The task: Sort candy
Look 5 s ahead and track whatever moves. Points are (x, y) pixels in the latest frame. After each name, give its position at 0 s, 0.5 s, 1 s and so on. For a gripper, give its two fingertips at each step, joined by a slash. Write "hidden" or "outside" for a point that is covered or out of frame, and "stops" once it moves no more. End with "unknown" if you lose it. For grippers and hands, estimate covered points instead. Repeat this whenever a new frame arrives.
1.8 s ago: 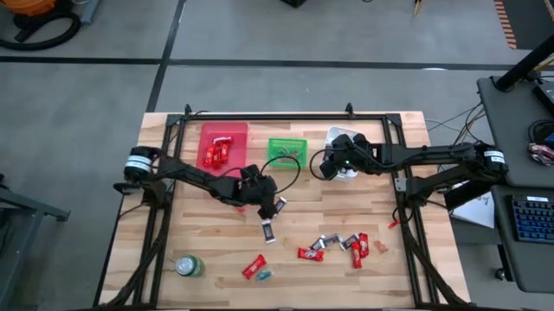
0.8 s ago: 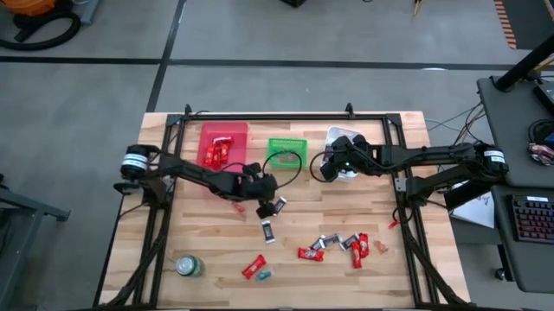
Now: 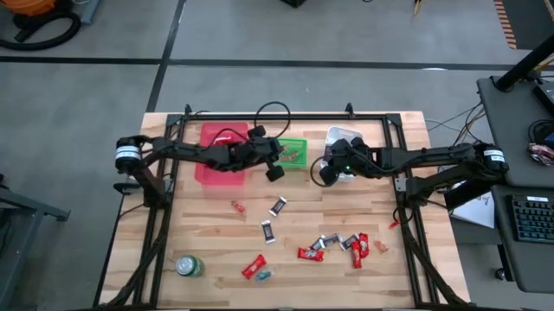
robot's left gripper: (283, 148)/(283, 149) (279, 153)/(281, 159) (263, 192)/(264, 198) (253, 198)/(255, 207) (252, 198)/(254, 207) (257, 194)/(260, 203) (262, 209)/(262, 218) (268, 213)/(269, 222) (271, 211)/(273, 219) (271, 212)/(273, 218) (271, 213)/(271, 213)
robot's right gripper: (326, 158)/(329, 154) (324, 162)/(327, 159) (308, 187)/(309, 180) (287, 209)/(284, 200) (281, 208)/(278, 200) (280, 206)/(280, 203) (272, 213)/(272, 213) (274, 211)/(274, 211) (288, 205)/(288, 205) stops

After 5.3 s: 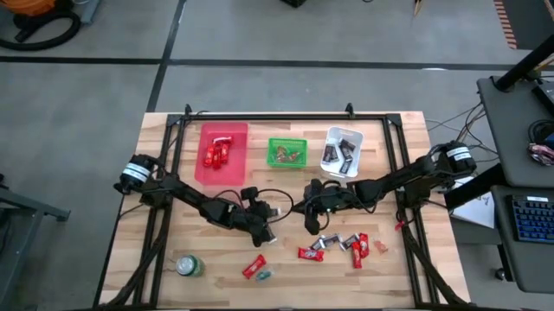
robot's left gripper: (273, 211)/(273, 211) (265, 213)/(265, 213) (263, 215)/(263, 215) (262, 216)/(262, 216) (264, 217)/(264, 217) (263, 217)/(263, 217) (263, 210)/(263, 210) (264, 205)/(264, 205) (264, 205)/(264, 205) (264, 214)/(263, 222) (249, 210)/(248, 220)
robot's right gripper: (292, 209)/(292, 209) (292, 215)/(292, 215) (281, 211)/(284, 207) (275, 215)/(281, 209) (271, 214)/(276, 209) (274, 211)/(274, 210) (295, 192)/(295, 191) (344, 148)/(345, 148) (345, 146)/(350, 144) (334, 155)/(340, 151) (332, 161)/(337, 156)

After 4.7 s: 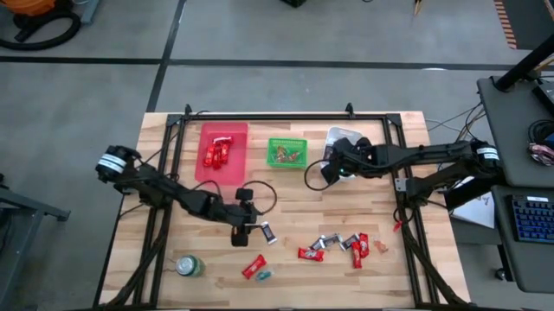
small pink wrapped candy: (238, 206) hidden hidden hidden hidden hidden hidden hidden (287, 154) stops
robot's left gripper: (263, 216)/(262, 226) (244, 208)/(243, 217) (242, 207)/(242, 211) (244, 209)/(244, 209) (274, 178)/(274, 178) (285, 144)/(285, 144) (286, 143)/(288, 148) (281, 166)/(283, 173) (271, 187)/(272, 195) stops
robot's right gripper: (332, 158)/(338, 154) (332, 161)/(337, 156) (332, 162)/(337, 157) (332, 164)/(337, 159) (330, 168)/(335, 163) (330, 169)/(335, 164) (329, 172)/(334, 166) (331, 210)/(332, 204) (328, 230)/(329, 223) (334, 242)/(334, 235) (335, 243)/(335, 236)

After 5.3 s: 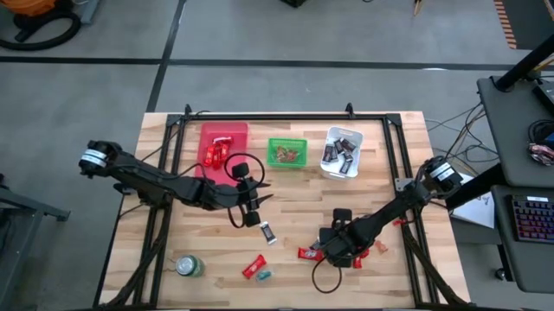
red KitKat bar: (254, 267) (254, 267) (254, 267) (254, 267) (254, 267) (254, 267) (254, 267) (254, 267) (254, 267) (252, 262) (246, 250)
robot's left gripper: (271, 187)/(273, 194) (272, 189)/(274, 197) (272, 188)/(273, 196) (268, 189)/(269, 197) (263, 197)/(264, 205) (261, 206)/(260, 214) (259, 216)/(258, 224) (254, 232)/(254, 245) (257, 251)/(258, 263) (253, 246)/(254, 258) (243, 229)/(244, 241)
robot's right gripper: (334, 241)/(334, 234) (333, 238)/(333, 237) (332, 205)/(332, 205) (345, 150)/(346, 149) (339, 151)/(343, 147) (328, 166)/(332, 162) (315, 195)/(317, 189) (314, 202)/(316, 195) stops

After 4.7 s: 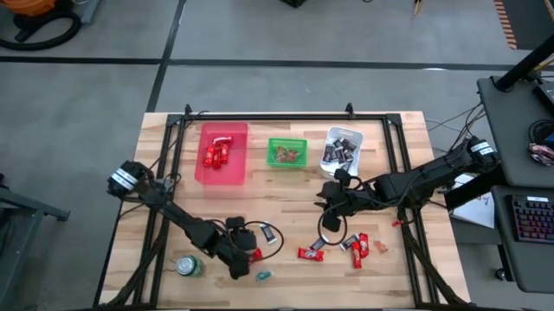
red KitKat bar: (251, 258) (243, 244) (243, 244) (243, 243) (243, 245) (243, 246) (243, 247) (244, 247) (240, 240) (237, 235) (237, 234)
robot's left gripper: (250, 242)/(252, 253) (243, 235)/(243, 247) (239, 238)/(242, 249) (239, 240)/(242, 247) (240, 241)/(240, 241) (241, 244)/(241, 248) (239, 240)/(243, 256) (239, 243)/(241, 252) (237, 242)/(238, 247) (237, 216)/(238, 221) (235, 222)/(239, 232)

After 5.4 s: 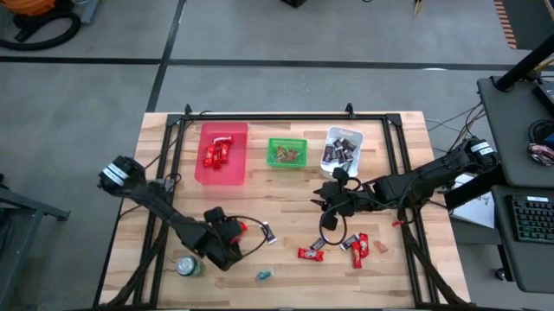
red KitKat bar: (236, 233) (236, 233) (236, 232) (236, 232) (238, 224) (237, 211) hidden hidden hidden (216, 151) (216, 151)
robot's left gripper: (234, 226)/(239, 239) (233, 230)/(237, 239) (234, 233)/(236, 237) (235, 234)/(235, 234) (236, 228)/(236, 228) (232, 191)/(232, 192) (223, 150)/(224, 150) (222, 144)/(225, 148) (252, 160)/(255, 165) (264, 174)/(266, 180) (267, 173)/(269, 178)
robot's right gripper: (312, 200)/(314, 193) (312, 200)/(314, 193) (313, 200)/(315, 194) (313, 200)/(315, 194) (313, 200)/(315, 194) (312, 200)/(314, 194) (312, 200)/(314, 194) (312, 200)/(314, 194) (315, 221)/(317, 216) (338, 242)/(340, 238) (347, 250)/(348, 245)

